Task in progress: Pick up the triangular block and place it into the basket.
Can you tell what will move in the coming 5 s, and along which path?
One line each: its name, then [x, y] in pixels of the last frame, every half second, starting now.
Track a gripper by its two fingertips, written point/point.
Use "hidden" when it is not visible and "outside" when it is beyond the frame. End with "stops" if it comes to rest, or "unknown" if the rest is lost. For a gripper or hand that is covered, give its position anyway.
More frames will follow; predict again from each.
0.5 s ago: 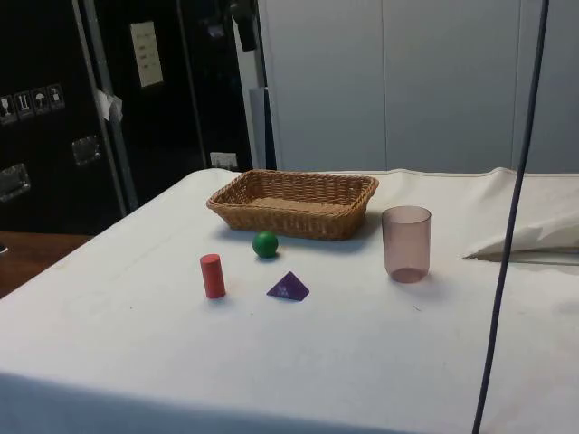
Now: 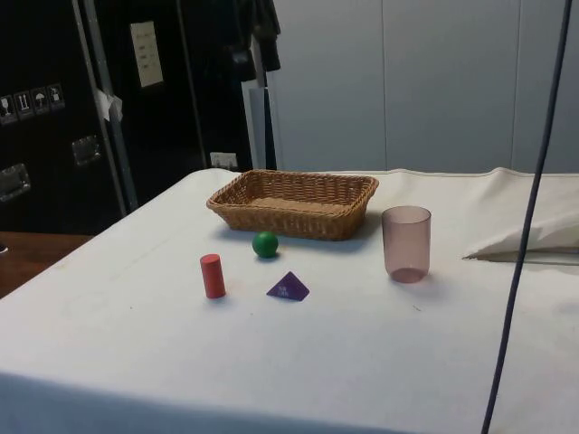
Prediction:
black robot gripper: [246, 80]/[272, 69] [253, 112]/[282, 97] [260, 144]/[291, 126] [266, 175]/[297, 154] [266, 206]/[297, 181] [262, 228]/[294, 199] [266, 251]/[297, 220] [269, 277]/[298, 246] [271, 290]/[299, 260] [273, 288]/[300, 259] [280, 288]/[299, 269]

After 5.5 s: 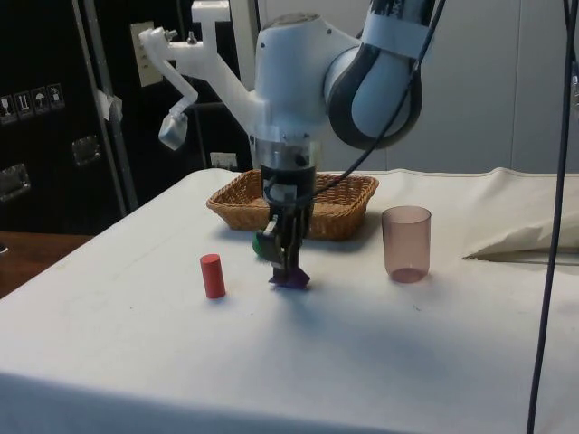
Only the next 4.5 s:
purple triangular block: [290, 277] [285, 241] [278, 202] [278, 179] [282, 170] [292, 182] [299, 192] [302, 196] [307, 201] [307, 201]
black robot gripper: [281, 281]/[293, 265] [275, 245]/[289, 231] [268, 205]/[281, 192] [268, 183]/[281, 171] [273, 173]/[284, 162] [283, 184]/[294, 174] [291, 196]/[302, 185] [287, 203]/[305, 184] [283, 201]/[305, 176] [281, 185]/[304, 162]

